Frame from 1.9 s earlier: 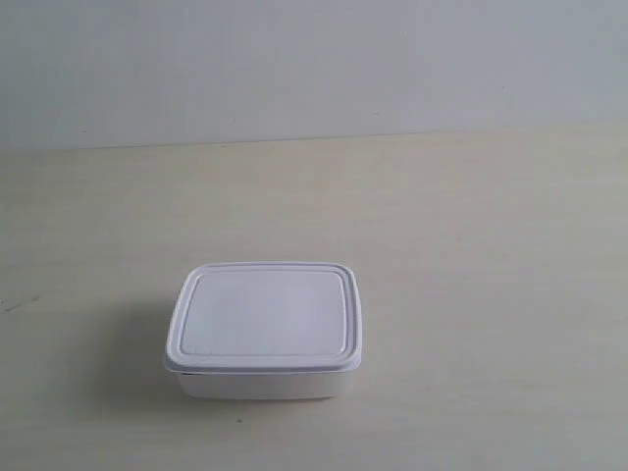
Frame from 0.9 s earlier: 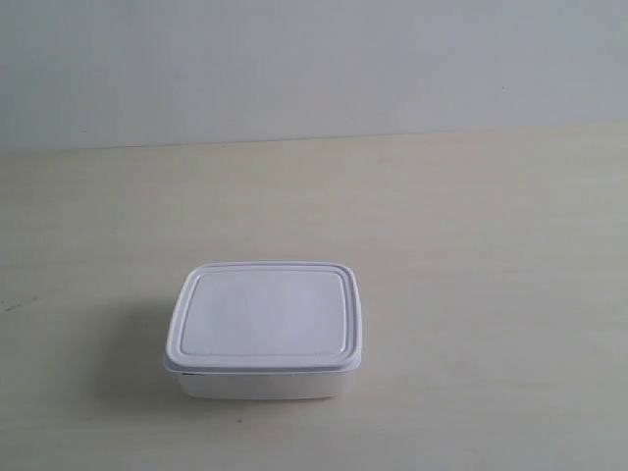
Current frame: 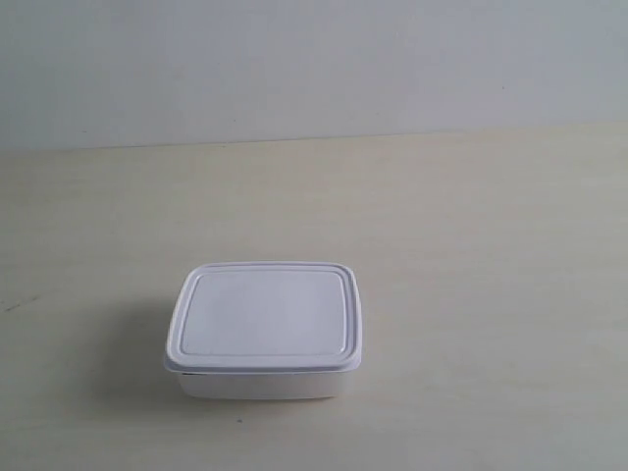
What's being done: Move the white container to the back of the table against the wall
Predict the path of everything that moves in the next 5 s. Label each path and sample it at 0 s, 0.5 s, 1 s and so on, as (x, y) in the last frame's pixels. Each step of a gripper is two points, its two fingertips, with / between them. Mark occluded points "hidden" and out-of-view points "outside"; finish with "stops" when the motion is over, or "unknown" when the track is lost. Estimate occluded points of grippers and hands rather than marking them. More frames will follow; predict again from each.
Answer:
robot's left gripper: outside outside outside outside outside outside outside (4, 1)/(4, 1) (178, 298)/(179, 298) (192, 378)/(193, 378) (192, 424)/(192, 424)
robot's right gripper: outside outside outside outside outside outside outside outside (330, 245)/(332, 245) (314, 382)/(316, 381) (331, 395)/(333, 395)

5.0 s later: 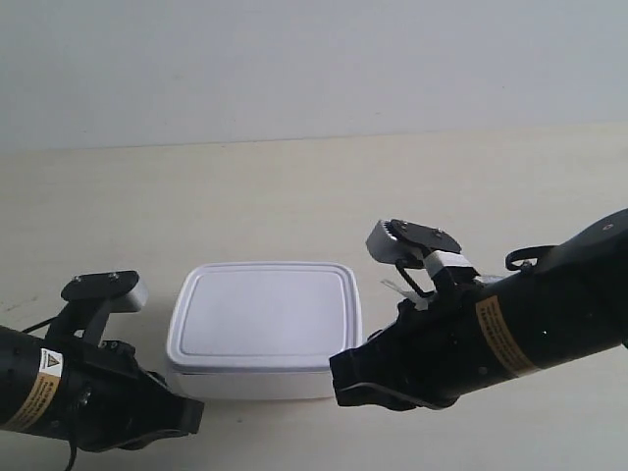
white lidded container: (264, 330) (264, 330) (267, 326) (270, 317) (274, 301) (279, 287) (286, 267) (290, 245) (296, 221) (302, 212) (308, 201)
robot's left gripper: (192, 424)/(192, 424) (202, 413)/(203, 413) (214, 402)/(214, 402) (215, 383)/(215, 383) (223, 343)/(224, 343) (240, 331)/(241, 331) (244, 311)/(244, 311) (265, 292)/(266, 292) (249, 257)/(250, 258) (266, 255)/(266, 255) (275, 240)/(276, 240)
robot's right gripper: (331, 395)/(333, 395) (354, 414)/(355, 414) (356, 412)/(357, 412) (340, 396)/(342, 396) (337, 369)/(338, 369) (317, 372)/(318, 372) (315, 334)/(317, 334) (324, 297)/(326, 297) (347, 263)/(348, 263) (349, 242)/(350, 241) (348, 237)/(349, 236)

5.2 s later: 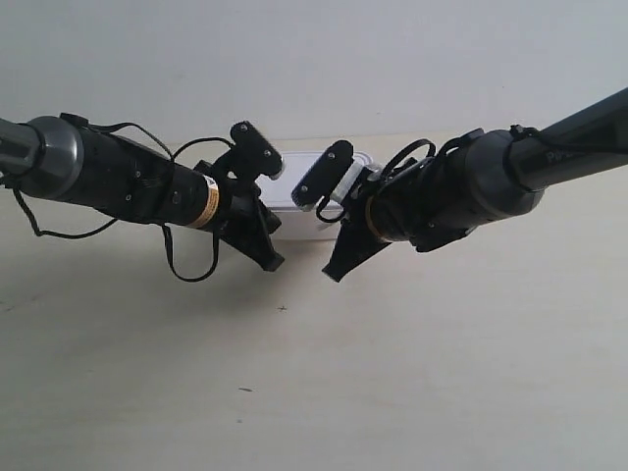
white lidded container: (309, 196) (311, 183) (311, 174) (310, 165) (309, 160) (310, 155) (310, 149) (309, 146) stops
robot's left gripper: (279, 228)/(279, 228) (267, 216)/(267, 217) (272, 211)/(273, 211) (282, 202)/(282, 202) (281, 188)/(281, 189) (278, 190)/(278, 190) (274, 183)/(274, 183) (277, 177)/(277, 177) stops
robot's right gripper: (350, 225)/(350, 224) (357, 213)/(358, 212) (353, 199)/(354, 198) (355, 193)/(356, 192) (345, 184)/(346, 183) (342, 180)/(343, 179) (337, 173)/(338, 173) (340, 174)/(341, 173) (341, 160)/(342, 160) stops

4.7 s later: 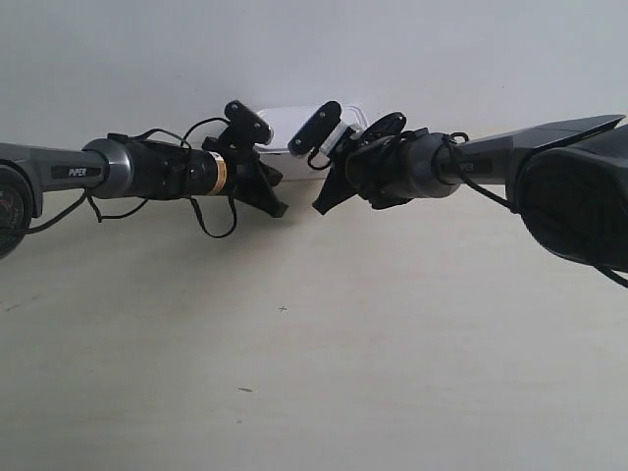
robot's left gripper: (280, 180)/(281, 180) (280, 178)/(281, 178) (276, 187)/(276, 187) (245, 186)/(245, 187) (200, 168)/(201, 168) (101, 268)/(102, 268) (18, 309)/(19, 309) outside outside outside outside
robot's right gripper: (344, 163)/(345, 163) (344, 163)/(345, 163) (352, 175)/(352, 175) (380, 163)/(382, 163) (431, 144)/(432, 144) (489, 155)/(491, 155) (588, 236)/(589, 235) outside outside outside outside

